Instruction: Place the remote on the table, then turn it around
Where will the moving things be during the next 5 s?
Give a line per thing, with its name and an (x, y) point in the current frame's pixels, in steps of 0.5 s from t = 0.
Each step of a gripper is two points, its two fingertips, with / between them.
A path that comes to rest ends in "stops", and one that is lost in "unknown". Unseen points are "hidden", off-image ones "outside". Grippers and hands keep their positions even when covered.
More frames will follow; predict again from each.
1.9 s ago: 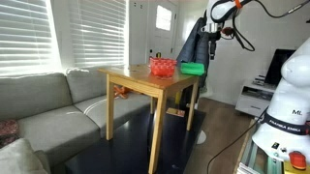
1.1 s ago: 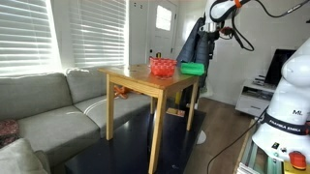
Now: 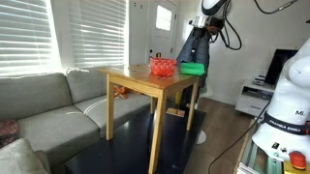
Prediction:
black remote control: hidden hidden hidden hidden hidden hidden (189, 63) (189, 61) (185, 50) (188, 47) (195, 51)
gripper: (192, 54)/(192, 56) (190, 58)/(189, 60) (188, 61)/(188, 62) (188, 62)/(188, 63) (187, 63)/(187, 64) (187, 64)/(187, 65) (187, 65)/(187, 66) (187, 62)/(186, 63) (183, 49)/(183, 49) (181, 42)/(180, 42) (196, 50)/(196, 52)

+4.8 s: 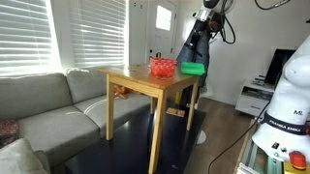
black remote control: (193, 50) (198, 54) (200, 59) (197, 63) hidden hidden hidden hidden hidden hidden hidden
gripper: (190, 49)/(189, 49) (198, 52)/(198, 53) (196, 57)/(196, 59) (195, 62)/(196, 64) (194, 66)/(197, 68) (193, 67)/(196, 69) (191, 68)/(194, 69) (189, 64)/(195, 67) (196, 54)/(202, 56) (207, 45)/(214, 46) (206, 51)/(215, 53)

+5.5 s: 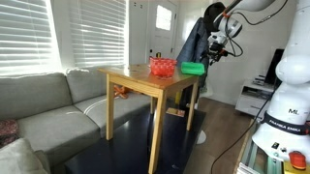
black remote control: hidden hidden hidden hidden hidden hidden hidden hidden hidden (193, 58) (186, 51)
gripper: (201, 63)/(210, 65) (200, 64)/(209, 67) (199, 64)/(209, 67) (199, 64)/(209, 66) (196, 66)/(205, 69) (195, 68)/(204, 70) (196, 70)/(201, 72) (195, 70)/(199, 71) (196, 67)/(200, 68) (196, 56)/(200, 57) (189, 47)/(193, 48)

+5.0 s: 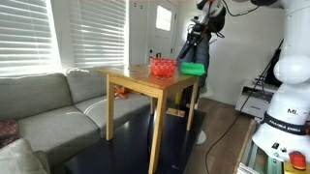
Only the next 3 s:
black remote control: (186, 51) (176, 52) (172, 53) (172, 52) (170, 53) (168, 54) (167, 55)
gripper: (189, 47)/(193, 48) (177, 45)/(181, 47) (173, 45)/(177, 46) (172, 43)/(177, 45) (171, 42)/(176, 43) (168, 42)/(172, 43) (165, 48)/(170, 50)

